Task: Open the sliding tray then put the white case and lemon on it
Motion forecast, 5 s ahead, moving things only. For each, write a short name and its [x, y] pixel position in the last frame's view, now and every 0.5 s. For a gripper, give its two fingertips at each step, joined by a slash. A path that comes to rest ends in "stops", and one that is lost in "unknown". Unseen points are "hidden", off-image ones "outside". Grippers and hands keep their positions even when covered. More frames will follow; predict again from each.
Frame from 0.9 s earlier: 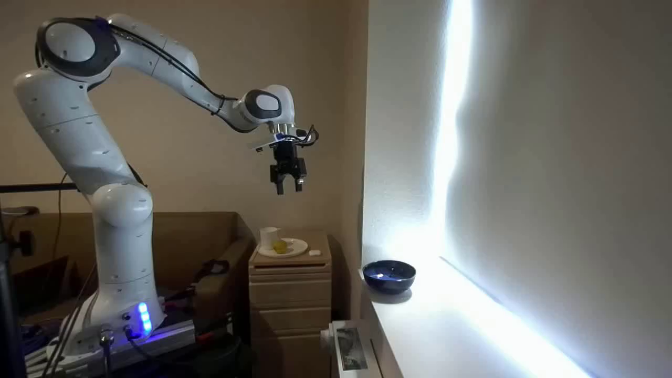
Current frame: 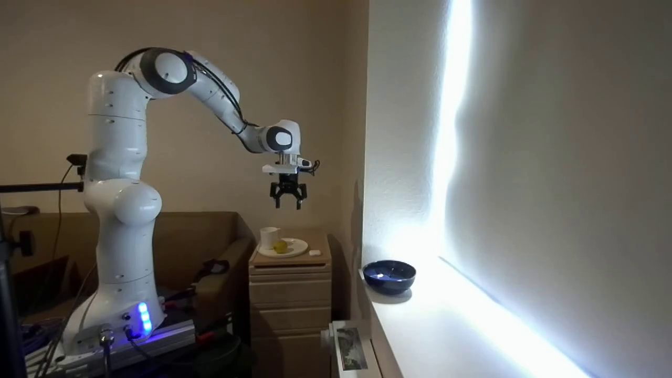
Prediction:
gripper: [299, 209]/[279, 208] [311, 225]/[294, 227] [311, 227]/[294, 229] [296, 255]/[283, 249] [290, 265]/[281, 258] [292, 267]/[287, 257] [292, 270]/[289, 260] [289, 274]/[286, 265] [286, 276]/[285, 267] stops

